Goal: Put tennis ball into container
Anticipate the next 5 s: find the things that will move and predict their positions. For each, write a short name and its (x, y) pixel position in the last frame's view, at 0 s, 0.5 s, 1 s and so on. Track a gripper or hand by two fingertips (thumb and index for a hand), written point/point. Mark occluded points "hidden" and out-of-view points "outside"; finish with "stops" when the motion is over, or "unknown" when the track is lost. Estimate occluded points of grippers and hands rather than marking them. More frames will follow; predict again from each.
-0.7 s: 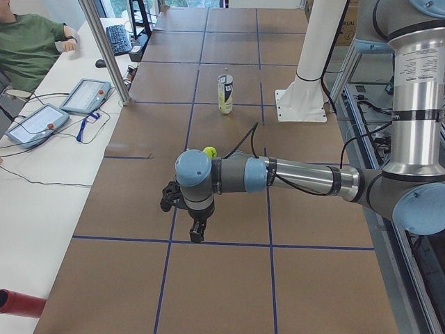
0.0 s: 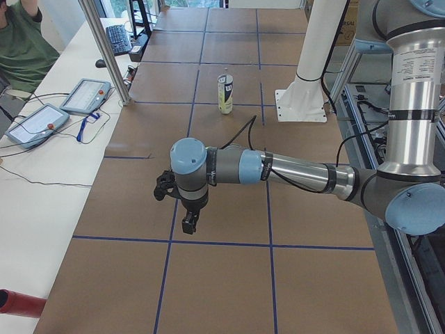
yellow tennis ball: hidden hidden hidden (209, 154) (209, 154) (209, 154) (209, 154) (209, 153) (209, 153) (210, 144) (214, 115)
black robot gripper: (187, 234)/(191, 231) (182, 211)/(185, 208) (177, 189)/(180, 186) (179, 170)/(181, 167) (199, 161)/(201, 158) (212, 156)/(213, 152) (213, 158)/(212, 152) (213, 158)/(211, 153) (213, 159)/(210, 153) (214, 151)/(211, 145) (218, 122)/(215, 116)

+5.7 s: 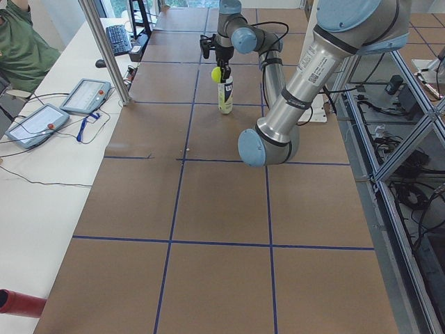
yellow tennis ball: (218, 74) (220, 71) (223, 78) (225, 81) (225, 81) (225, 81) (225, 81) hidden (225, 81) stops
black robot gripper: (223, 81)/(220, 75) (226, 76)/(220, 72) (229, 76)/(225, 73) (228, 78)/(226, 74) (224, 81)/(225, 77) (207, 96)/(208, 92) (182, 119)/(183, 115) (169, 159)/(171, 155) (166, 193)/(169, 192) (186, 232)/(190, 230) (193, 249)/(197, 247)
person's hand with wristwatch: outside outside (26, 13)/(22, 15) (28, 10)/(23, 11) (31, 5)/(27, 3) outside outside outside (25, 6)/(19, 2) (24, 4)/(18, 1) (24, 8)/(18, 5)

